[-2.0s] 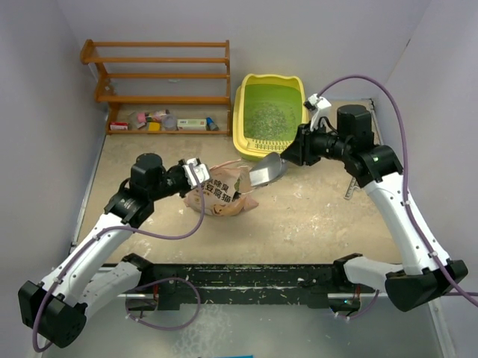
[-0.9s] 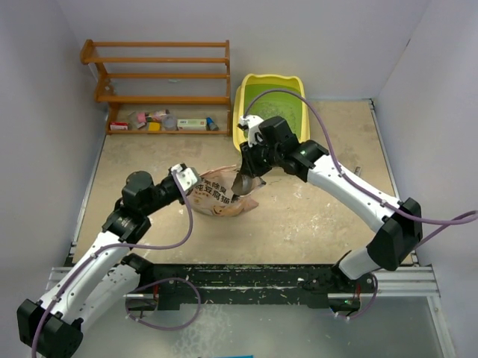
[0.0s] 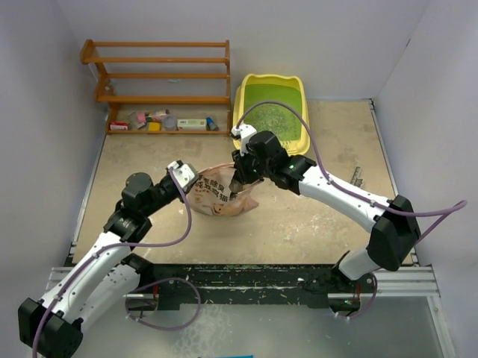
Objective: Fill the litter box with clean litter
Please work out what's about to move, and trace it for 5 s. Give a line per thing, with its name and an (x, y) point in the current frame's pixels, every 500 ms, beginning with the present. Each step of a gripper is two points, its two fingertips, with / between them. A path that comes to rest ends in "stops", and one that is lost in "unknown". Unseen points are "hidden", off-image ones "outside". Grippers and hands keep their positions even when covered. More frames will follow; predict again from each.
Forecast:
metal scoop: (237, 183) (236, 186) (235, 190) (233, 193) (231, 195) (231, 195) (244, 192) (256, 193) (264, 194) (269, 195) (270, 195)
robot's left gripper: (203, 173)/(203, 173) (205, 171)/(205, 171) (206, 171)/(206, 171) (209, 173)/(209, 173) (209, 174)/(209, 174) (209, 174)/(209, 174) (210, 174)/(210, 174) (208, 170)/(212, 175) stops
robot's right gripper: (235, 175)/(239, 172) (230, 178)/(234, 176) (228, 180)/(232, 178) (229, 185)/(232, 184) (230, 187)/(232, 187) (240, 189)/(242, 189) (254, 188)/(256, 188) (269, 188)/(270, 188) (279, 191)/(281, 191) (287, 197)/(289, 196) (286, 196)/(288, 196)

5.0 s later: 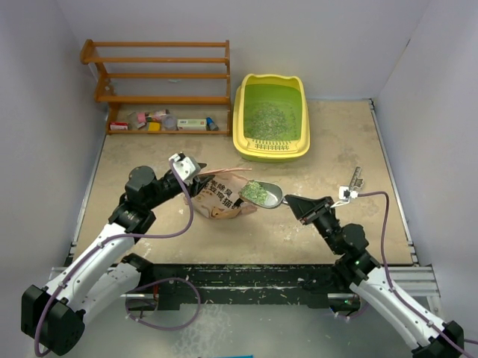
metal scoop: (270, 195) (278, 193) (288, 187) (287, 181) (287, 169) (296, 142) (309, 109) (304, 83) (300, 66) (295, 75) (299, 87)
robot's right gripper: (285, 196)/(287, 196) (296, 194)/(298, 193) (306, 189)/(309, 189) (307, 184)/(310, 184) (302, 173)/(305, 174) (307, 146)/(311, 147) (318, 98)/(322, 100) (316, 75)/(320, 77) (311, 54)/(315, 55) (303, 63)/(307, 63) (296, 74)/(301, 72)

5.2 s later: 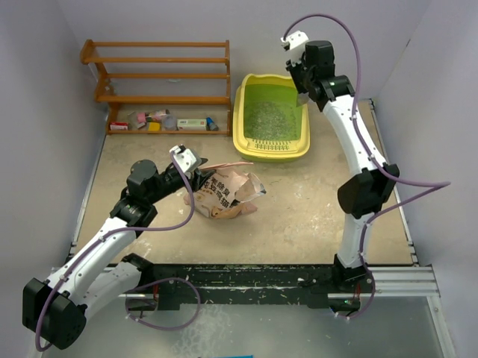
metal scoop: (302, 92) (295, 117) (293, 154) (286, 200) (274, 226) (268, 232) (267, 235) (268, 236) (271, 236) stops
robot's left gripper: (208, 160)/(215, 169) (208, 161)/(215, 170) (206, 160)/(213, 170) (207, 161)/(214, 170) (207, 162)/(214, 171) (208, 162)/(215, 171) (208, 162)/(215, 171) (204, 161)/(212, 171) (197, 166)/(197, 166) (193, 165)/(193, 165) (192, 166)/(192, 166)
robot's right gripper: (299, 80)/(303, 77) (300, 97)/(305, 95) (300, 144)/(305, 142) (292, 190)/(296, 188) (281, 216)/(284, 215) (279, 217)/(283, 217) (283, 220)/(293, 221) (284, 202)/(295, 201) (273, 185)/(283, 182) (247, 173)/(257, 169) (252, 178)/(254, 177)

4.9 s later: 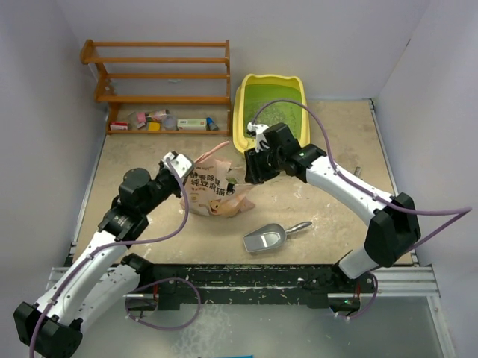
peach cat litter bag: (218, 186) (223, 183) (228, 182) stops
robot's left gripper: (192, 166)/(192, 166) (196, 162)/(196, 162) (201, 164)/(201, 164) (198, 171)/(198, 171) (183, 162)/(200, 178) (189, 169)/(200, 180) (191, 172)/(201, 186) (188, 171)/(199, 185) (188, 158)/(200, 170) (191, 156)/(201, 168) (198, 162)/(204, 171)
robot's right gripper: (247, 179)/(256, 175) (265, 170)/(265, 170) (270, 177)/(270, 177) (270, 183)/(283, 174) (265, 197)/(278, 185) (274, 182)/(284, 171) (273, 185)/(280, 173) (271, 187)/(278, 176) (266, 179)/(270, 168) (260, 174)/(261, 168) (260, 174)/(261, 171)

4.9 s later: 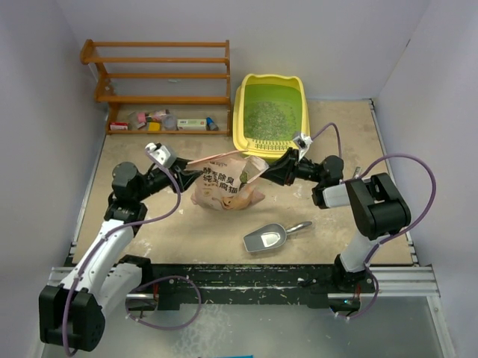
peach cat litter bag: (227, 182) (227, 180) (228, 183) (227, 183) (220, 181) (218, 183) (217, 183) (217, 184) (219, 186) (220, 190) (221, 195)
robot's left gripper: (195, 162)/(202, 171) (201, 165)/(201, 165) (198, 171)/(198, 171) (198, 177)/(198, 177) (191, 173)/(191, 173) (190, 180)/(190, 180) (181, 172)/(186, 172) (200, 165)/(205, 172) (216, 178)/(219, 188) (214, 175)/(216, 188) (218, 189)/(219, 192)
robot's right gripper: (260, 173)/(261, 170) (263, 172)/(263, 172) (270, 178)/(270, 178) (273, 178)/(273, 178) (276, 176)/(276, 176) (248, 170)/(250, 167) (239, 182)/(242, 179) (240, 181)/(240, 181) (240, 179)/(240, 179) (240, 180)/(241, 180) (241, 185)/(247, 178)

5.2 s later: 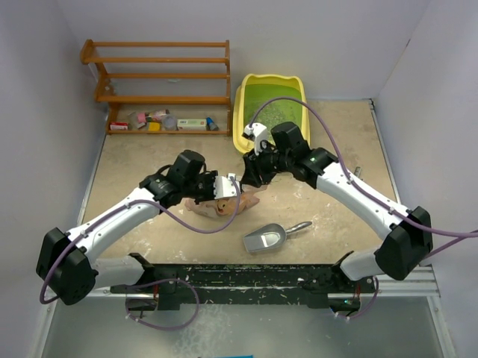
peach cat litter bag: (222, 198) (220, 200) (219, 200) (219, 199) (221, 198) (218, 199) (215, 200) (213, 201) (212, 201) stops
robot's left gripper: (219, 191)/(219, 192) (210, 195)/(210, 195) (209, 195)/(209, 195) (208, 194)/(208, 194) (206, 185)/(206, 185) (205, 188)/(205, 188) (205, 188)/(205, 188) (204, 190)/(204, 190) (204, 191)/(204, 191) (203, 191)/(203, 191) (200, 192)/(200, 192)
robot's right gripper: (242, 180)/(249, 173) (253, 184)/(263, 177) (253, 183)/(259, 179) (252, 182)/(252, 182) (266, 182)/(266, 182) (256, 181)/(261, 175) (244, 205)/(251, 190) (242, 195)/(250, 180) (239, 195)/(246, 179) (234, 194)/(240, 177) (230, 194)/(234, 178)

